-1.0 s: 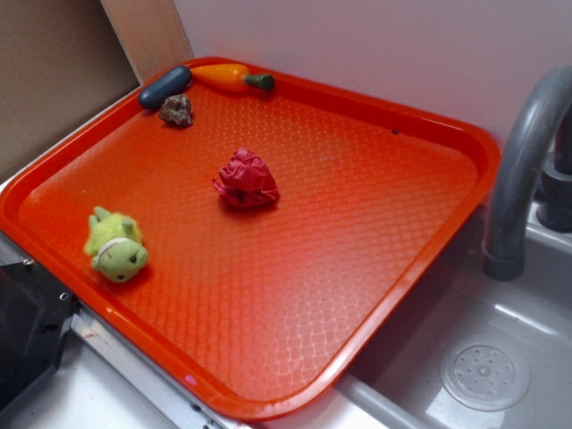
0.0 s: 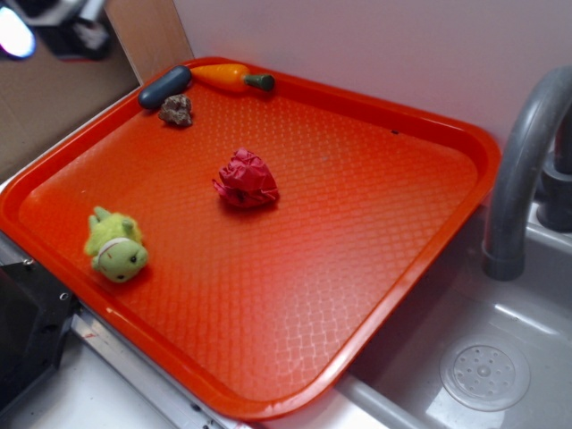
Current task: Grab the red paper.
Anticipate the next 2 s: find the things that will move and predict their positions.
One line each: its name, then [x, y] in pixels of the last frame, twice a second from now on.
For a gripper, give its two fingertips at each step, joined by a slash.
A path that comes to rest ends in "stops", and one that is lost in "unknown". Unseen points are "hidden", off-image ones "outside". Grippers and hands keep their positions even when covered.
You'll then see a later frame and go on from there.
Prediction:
robot's right gripper: [38, 45]/[101, 42] [159, 90]/[221, 86] [209, 133]/[267, 141] [236, 168]/[289, 184] [245, 175]/[287, 190]

